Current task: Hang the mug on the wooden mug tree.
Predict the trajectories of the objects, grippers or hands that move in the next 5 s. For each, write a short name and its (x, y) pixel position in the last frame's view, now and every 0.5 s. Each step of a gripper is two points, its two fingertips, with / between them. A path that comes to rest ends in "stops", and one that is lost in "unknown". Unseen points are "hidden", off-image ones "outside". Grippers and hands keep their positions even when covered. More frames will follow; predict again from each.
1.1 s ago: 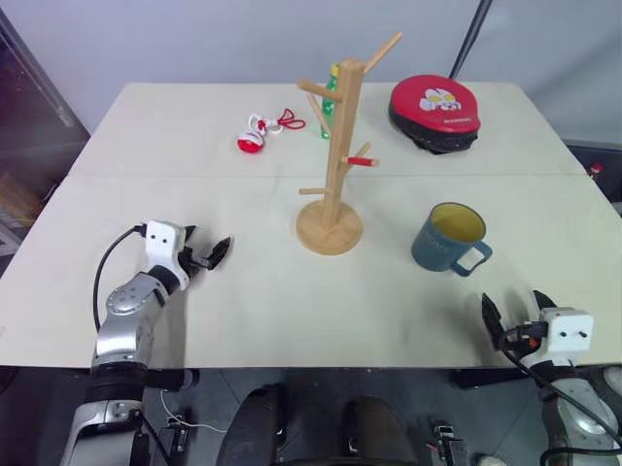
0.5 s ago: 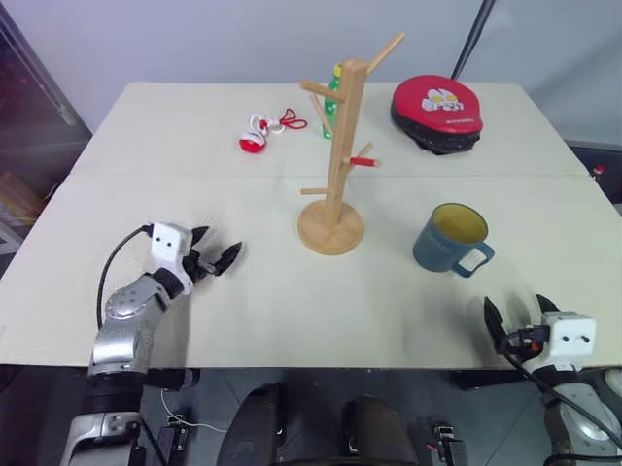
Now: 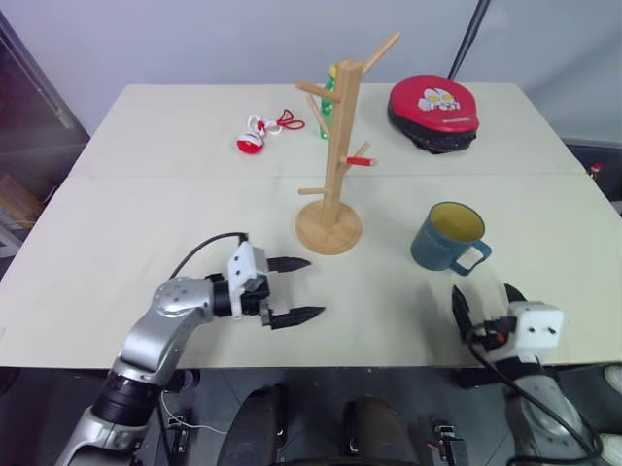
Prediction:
blue mug with yellow interior: (450, 239) (450, 239) (451, 239) (451, 241) (448, 244) (446, 246) (443, 245) (440, 245) (423, 252) (399, 250) (367, 206)
left gripper: (311, 263)/(326, 309) (331, 257)/(345, 308) (331, 257)/(345, 306) (330, 256)/(345, 306) (330, 256)/(344, 306) (329, 256)/(345, 306) (330, 255)/(345, 305) (330, 254)/(345, 304) (322, 249)/(338, 297) (307, 236)/(325, 280) (282, 197)/(303, 239)
right gripper: (454, 284)/(505, 283) (461, 260)/(517, 264) (463, 260)/(508, 266) (465, 260)/(496, 265) (468, 259)/(487, 262) (468, 258)/(478, 260) (464, 258)/(483, 257) (460, 257)/(487, 253) (449, 252)/(466, 247) (430, 235)/(437, 228) (395, 178)/(403, 169)

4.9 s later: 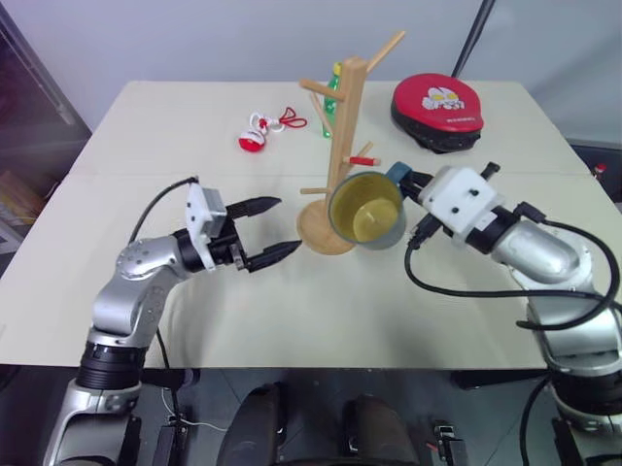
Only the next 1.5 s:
blue mug with yellow interior: (369, 209) (359, 193) (345, 198) (358, 198)
left gripper: (282, 200)/(302, 242) (281, 186)/(304, 228) stops
right gripper: (398, 182)/(406, 173) (383, 163)/(391, 154) (367, 169)/(375, 160) (383, 170)/(420, 139)

